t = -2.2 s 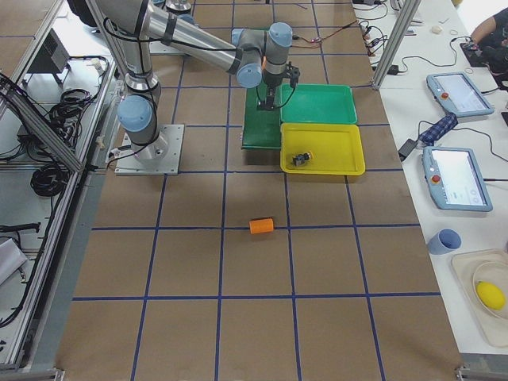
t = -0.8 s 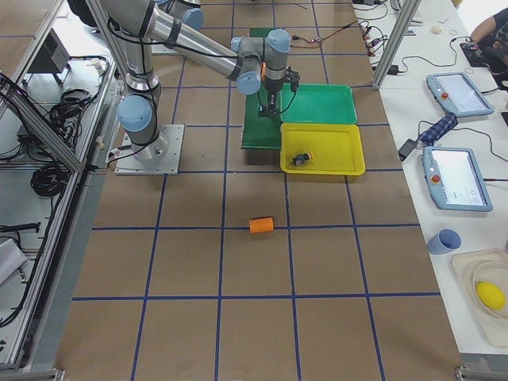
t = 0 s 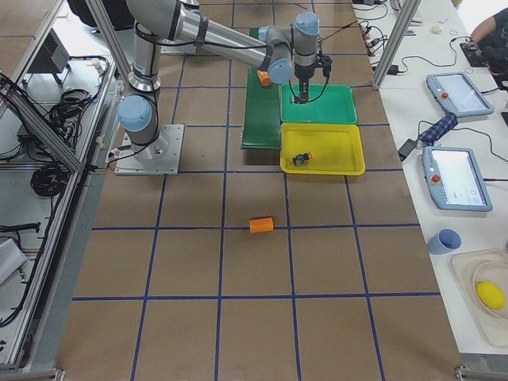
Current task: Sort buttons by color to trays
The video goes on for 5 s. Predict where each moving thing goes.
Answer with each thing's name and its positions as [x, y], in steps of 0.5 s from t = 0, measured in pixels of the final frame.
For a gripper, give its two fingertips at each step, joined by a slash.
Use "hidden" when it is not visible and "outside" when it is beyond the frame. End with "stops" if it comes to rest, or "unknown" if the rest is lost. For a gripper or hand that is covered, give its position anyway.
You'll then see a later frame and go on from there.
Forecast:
green push button: [299, 100] [301, 115] stops
orange cylinder: [264, 78] [264, 80] hidden hidden hidden [264, 92] [264, 93] [264, 96] [264, 98] [264, 100] [264, 102]
robot's left gripper: outside/[263, 3] [276, 4]/[274, 7] [273, 16]/[273, 20] [267, 33]/[269, 36] [264, 39]/[267, 44] [271, 15]/[275, 24] outside outside stops
robot's right gripper: [303, 97]/[303, 104] [301, 94]/[302, 107] [287, 102]/[287, 116] [281, 110]/[281, 125] stops

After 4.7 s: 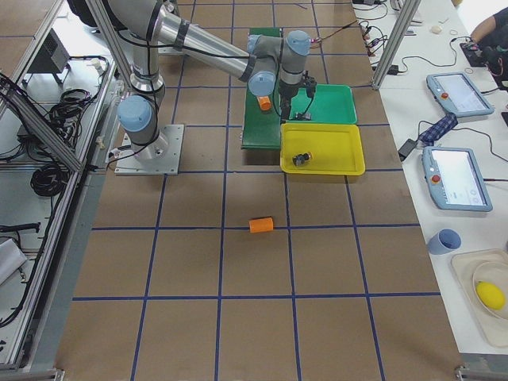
orange cylinder: [264, 101] [264, 103] [264, 105] [263, 108] [263, 110] [263, 113] [263, 116] [263, 118] [263, 121] [263, 123] [263, 126]
robot's right gripper: [282, 108]/[283, 123] [282, 108]/[283, 123] [282, 106]/[282, 121] [281, 104]/[281, 120] [280, 104]/[280, 119] [279, 103]/[279, 119] [278, 103]/[278, 119] [278, 103]/[278, 119] [279, 103]/[279, 119] [278, 102]/[278, 117] [277, 99]/[277, 115]

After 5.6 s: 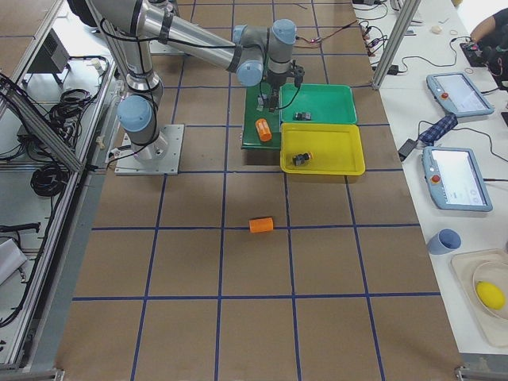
green push button: [264, 102] [265, 105] [265, 108] [273, 108] [289, 106] [304, 105] [311, 104] stops
yellow push button: hidden hidden hidden hidden hidden [263, 90] [263, 92] [263, 94] [263, 97] [263, 100] [263, 103]
orange cylinder: [263, 129] [263, 133] [263, 136] [265, 144] [268, 158] [271, 171] [273, 178] stops
robot's right gripper: [273, 97]/[271, 112] [268, 92]/[266, 106] [265, 95]/[263, 110] [261, 104]/[260, 114] [274, 102]/[274, 107] [303, 92]/[302, 97] [298, 86]/[298, 100] [290, 89]/[289, 104] [289, 89]/[289, 103] [289, 89]/[288, 103] [279, 93]/[278, 107]

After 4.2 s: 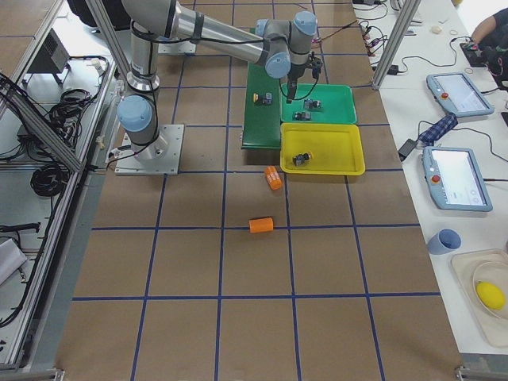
yellow push button: [263, 98] [263, 101] [262, 104] [262, 106] [278, 112] [300, 119] [304, 126] [305, 133] [305, 137] stops
robot's right gripper: [289, 89]/[289, 103] [288, 89]/[287, 104] [270, 97]/[269, 111] [266, 101]/[265, 114] [279, 107]/[278, 113] [308, 116]/[308, 123] [309, 112]/[308, 125] [304, 103]/[303, 117] [300, 96]/[299, 110] [298, 95]/[297, 109] [296, 94]/[296, 107]

